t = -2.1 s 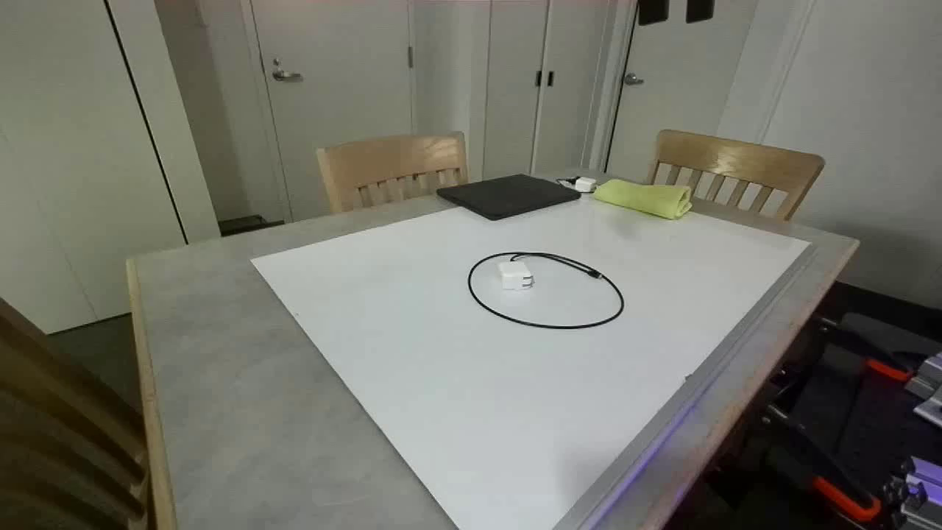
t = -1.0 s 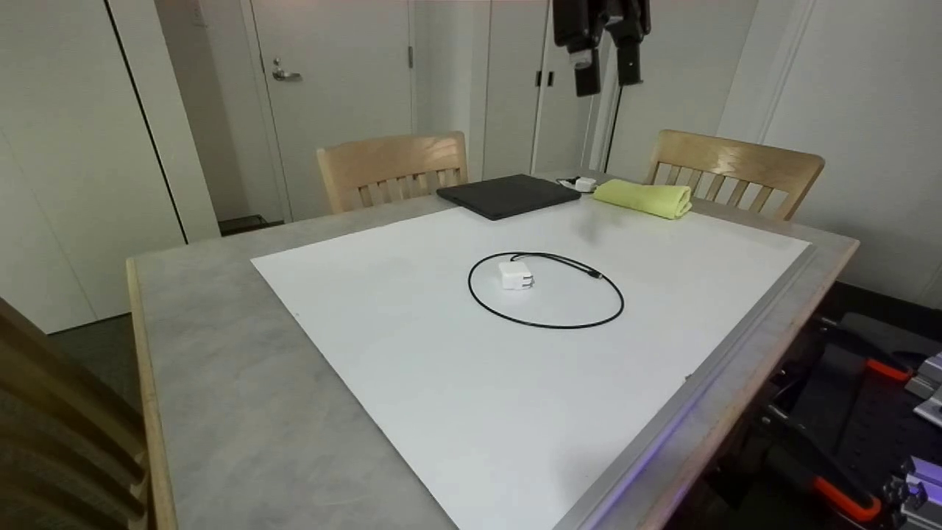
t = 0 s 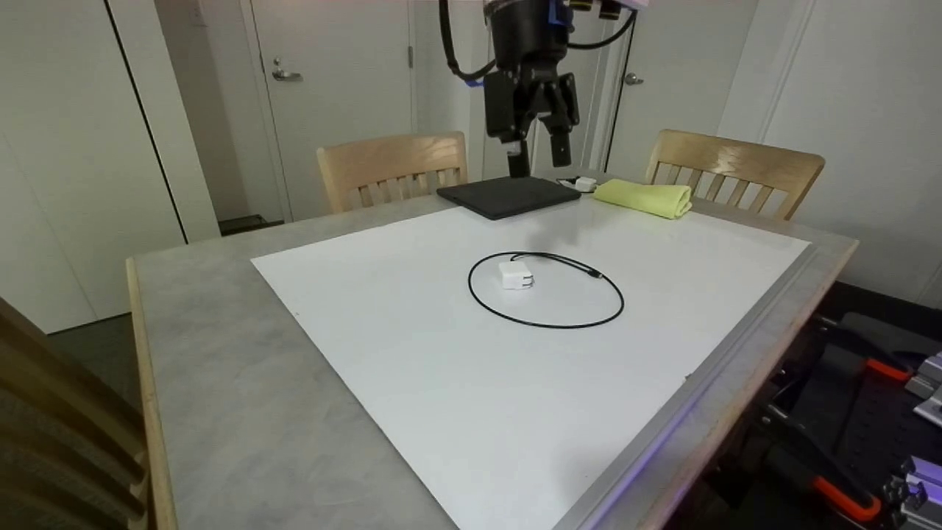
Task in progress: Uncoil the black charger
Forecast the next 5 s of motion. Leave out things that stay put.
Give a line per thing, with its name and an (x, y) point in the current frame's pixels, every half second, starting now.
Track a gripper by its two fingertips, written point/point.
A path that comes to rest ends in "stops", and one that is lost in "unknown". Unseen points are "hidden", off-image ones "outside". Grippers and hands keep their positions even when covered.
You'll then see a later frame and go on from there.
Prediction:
gripper: (558, 166)/(522, 177) (557, 195)/(510, 208) (548, 219)/(496, 231) (543, 235)/(488, 243) (544, 253)/(487, 260) (553, 255)/(496, 262) (554, 265)/(497, 269) (547, 266)/(491, 270) (532, 277)/(480, 281) (550, 276)/(498, 280) (552, 279)/(521, 283)

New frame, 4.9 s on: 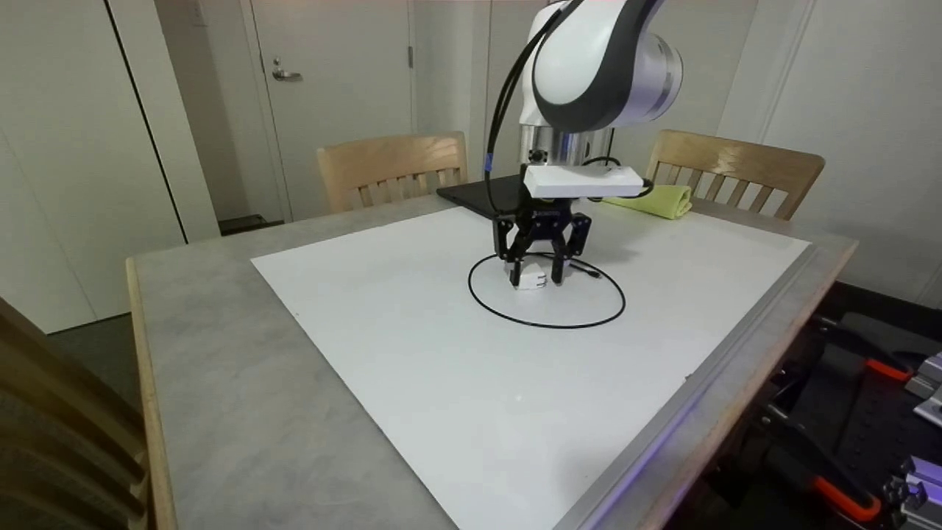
white power adapter: (528, 274) (538, 271) (549, 239) (554, 228) (582, 225) (602, 225) (629, 228) (651, 234) (653, 237) (669, 245) (677, 247)
black charger cable: (548, 290) (549, 289) (550, 277) (551, 273) (561, 271) (573, 268) (592, 268) (607, 274) (609, 275) (619, 284) (623, 287)
gripper: (554, 279)/(516, 283) (554, 275)/(527, 280) (562, 245)/(536, 251) (567, 234)/(540, 240) (595, 229)/(568, 235) (621, 229)/(593, 233) (641, 231)/(615, 236) (658, 243)/(636, 244) (658, 245)/(636, 246) (665, 256)/(652, 254) (671, 255)/(661, 253)

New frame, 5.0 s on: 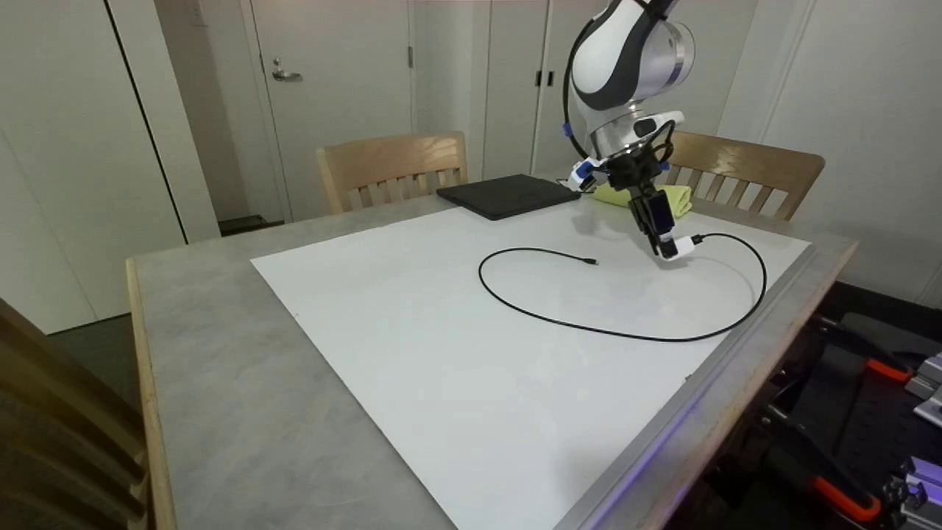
white power adapter: (677, 247) (677, 247) (671, 241) (694, 232) (702, 230) (703, 234) (715, 247) stops
black charger cable: (623, 287) (624, 290) (617, 293) (614, 288) (609, 287) (600, 288) stops
gripper: (671, 255)/(661, 253) (669, 255)/(664, 252) (661, 248)/(668, 245) (688, 234)/(703, 234) (693, 234)/(711, 233) (688, 234)/(712, 236) (706, 236)/(756, 240) (665, 208)/(709, 205) (679, 196)/(708, 186) (687, 191)/(704, 179) (679, 194)/(683, 188)

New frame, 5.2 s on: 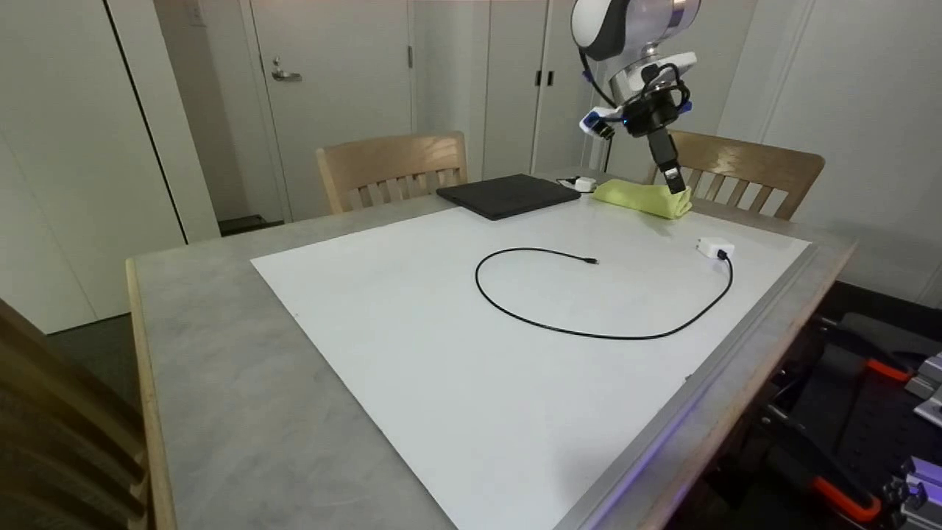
gripper: (681, 192)/(679, 190) (674, 192)/(663, 197) (636, 203)/(629, 203) (615, 226)/(608, 221) (620, 239)/(613, 232) (578, 238)/(574, 223) (574, 257)/(572, 239) (570, 265)/(572, 246) (567, 257)/(571, 245) (564, 253)/(565, 252) (557, 251)/(557, 250)

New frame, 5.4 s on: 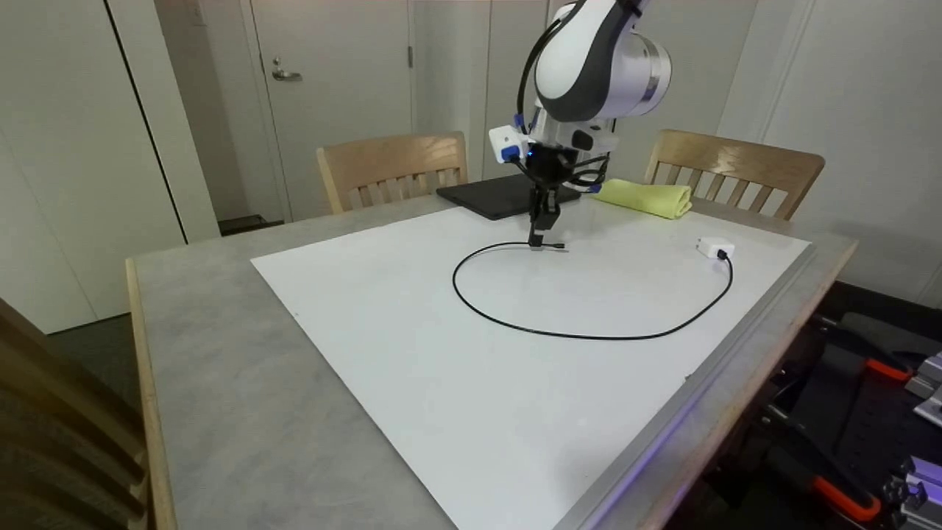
black charger cable: (592, 293) (583, 293) (573, 295) (569, 297) (564, 303) (561, 309) (559, 314) (556, 320) (552, 328) (544, 338) (530, 350)
gripper: (535, 245)/(534, 244) (520, 240)/(519, 239) (477, 231)/(476, 230) (469, 234)/(467, 233) (452, 228)/(450, 227) (440, 234)/(438, 233) (436, 235)/(434, 235) (403, 234)/(401, 233) (398, 237)/(396, 237) (362, 258)/(359, 257) (363, 259)/(360, 259)

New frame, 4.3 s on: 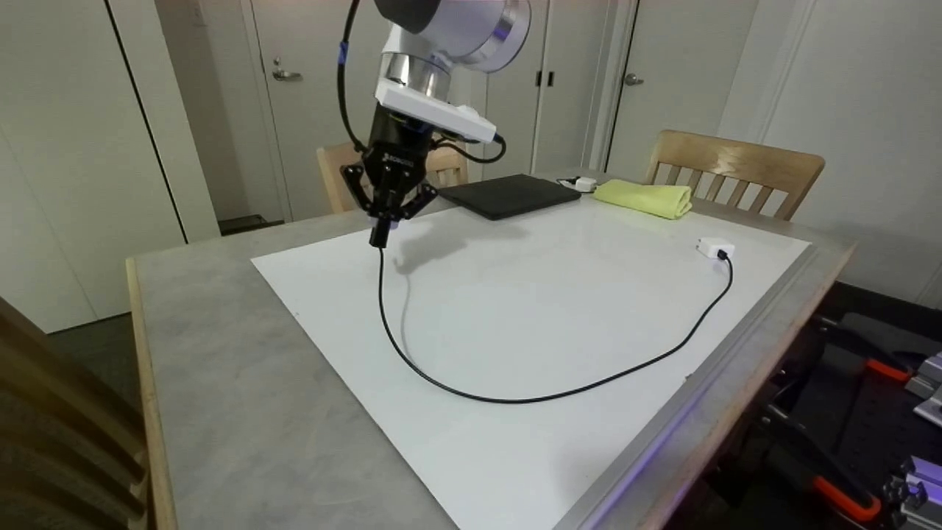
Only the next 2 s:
black charger cable: (551, 333) (536, 344) (522, 356) (497, 368) (505, 377)
gripper: (380, 247)/(377, 247) (366, 257)/(363, 257) (340, 271)/(338, 271) (284, 313)/(281, 314) (286, 304)/(258, 304)

